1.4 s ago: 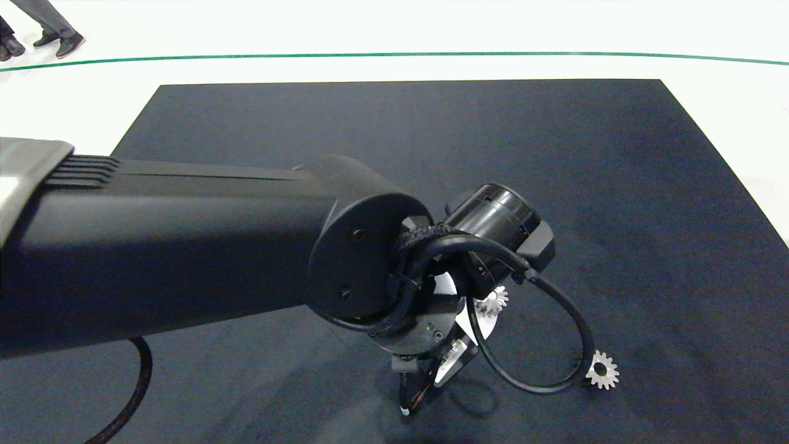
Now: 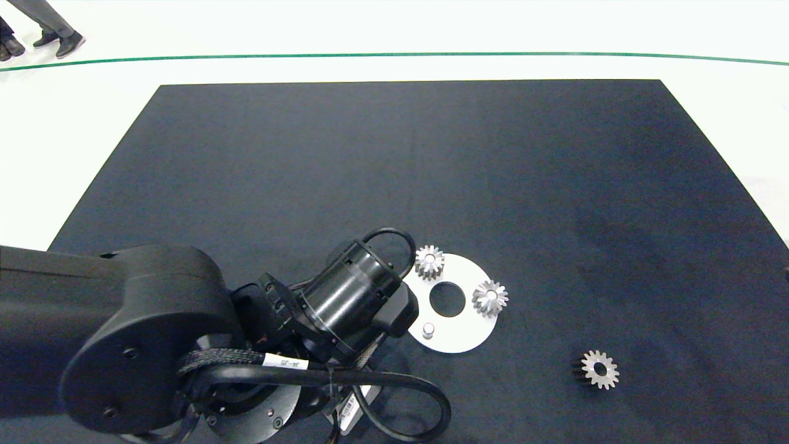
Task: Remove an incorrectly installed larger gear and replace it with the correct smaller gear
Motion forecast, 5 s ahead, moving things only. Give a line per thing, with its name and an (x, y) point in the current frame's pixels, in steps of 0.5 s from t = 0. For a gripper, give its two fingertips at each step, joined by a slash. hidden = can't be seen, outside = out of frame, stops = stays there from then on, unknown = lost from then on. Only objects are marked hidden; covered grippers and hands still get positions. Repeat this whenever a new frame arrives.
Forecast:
smaller silver gear: (597, 369) (597, 369) (597, 369) (597, 369) (597, 369) (597, 369) (597, 369) (596, 366) (597, 363) (581, 341) (554, 308)
robot's right gripper: outside outside (730, 377)/outside (684, 406)/(741, 341) (634, 389)/(684, 335) (592, 385)/(630, 342) (582, 384)/(612, 351) (580, 375)/(603, 353) (585, 371)/(600, 355) (586, 358)/(595, 349) (551, 311)/(558, 302)

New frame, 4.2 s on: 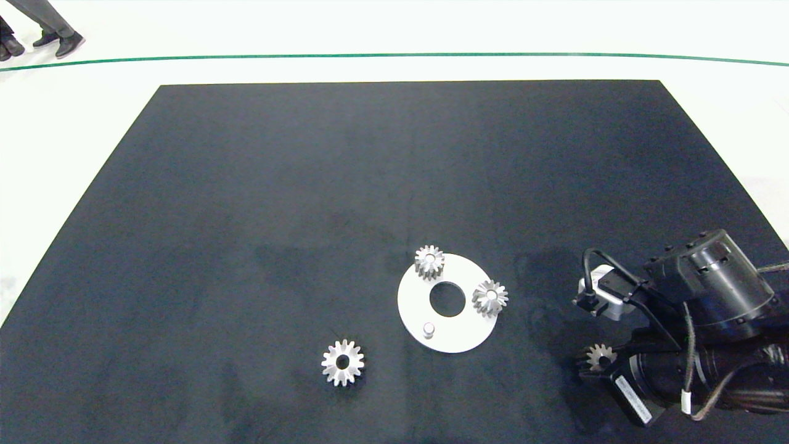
smaller silver gear: (598, 361) (570, 328) (529, 306) (467, 314) (446, 318) hidden hidden hidden hidden hidden hidden
robot's right gripper: (587, 366)/(600, 354) (583, 347)/(590, 339) (517, 309)/(524, 299) (458, 324)/(464, 314) (438, 322)/(444, 313) (434, 325)/(440, 315) (426, 324)/(432, 315) (423, 329)/(429, 320) (420, 328)/(426, 319) (421, 328)/(427, 319) (406, 355)/(448, 291)

